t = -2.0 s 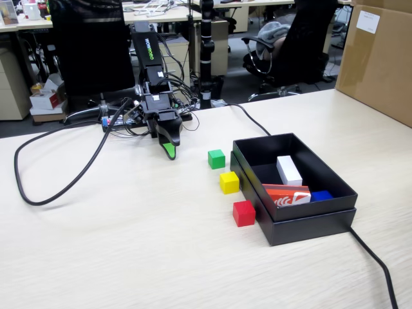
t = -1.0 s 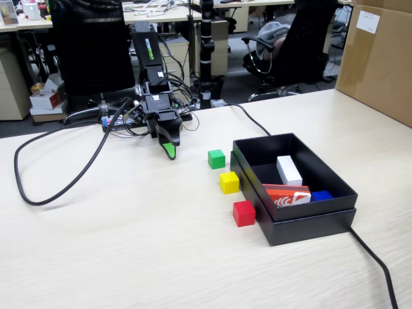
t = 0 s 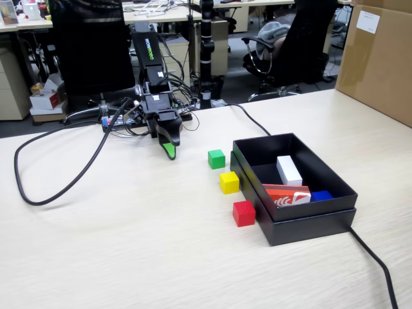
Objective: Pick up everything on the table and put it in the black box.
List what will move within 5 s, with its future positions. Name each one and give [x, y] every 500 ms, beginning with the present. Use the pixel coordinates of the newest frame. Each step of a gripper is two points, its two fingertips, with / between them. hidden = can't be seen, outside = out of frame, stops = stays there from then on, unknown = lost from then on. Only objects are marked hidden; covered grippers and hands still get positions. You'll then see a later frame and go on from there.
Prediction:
green cube: [216, 159] [216, 159] [216, 159] [216, 159] [216, 158] [215, 156] [212, 145] [256, 132] [277, 148] [274, 180] [274, 180]
black robot gripper: [173, 159]/[176, 145] [173, 159]/[176, 145] [181, 146]/[187, 142] [199, 138]/[206, 137] [209, 147]/[216, 151] [213, 154]/[218, 159] [211, 146]/[216, 151] [253, 136]/[266, 136] [270, 145]/[287, 143] [261, 165]/[279, 165] [246, 131]/[267, 107]

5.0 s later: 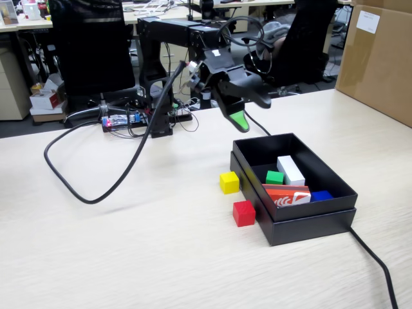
yellow cube: [229, 183] [229, 183] [229, 183] [227, 180] [225, 176] [239, 134] [263, 141] [274, 166] [276, 171] stops
black robot gripper: [246, 131]/[267, 107] [209, 155]/[221, 155] [220, 173]/[234, 174] [220, 175]/[231, 178] [221, 177]/[227, 182] [234, 142]/[243, 140] [257, 145]/[272, 147] [258, 157]/[276, 158] [246, 159]/[267, 153] [226, 178]/[242, 173] [231, 200]/[244, 203]

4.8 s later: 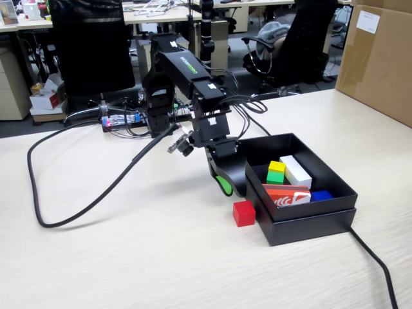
red cube: [244, 213] [244, 213] [247, 212] [236, 165] [268, 147] [271, 155] [258, 163] stops
black robot gripper: [229, 195]/[242, 196] [234, 209]/[247, 213] [238, 209]/[248, 213] [227, 160]/[235, 163] [258, 142]/[272, 144] [262, 150]/[283, 151] [260, 134]/[286, 125] [217, 128]/[237, 117] [180, 142]/[190, 134] [172, 157]/[178, 145] [175, 162]/[179, 144]

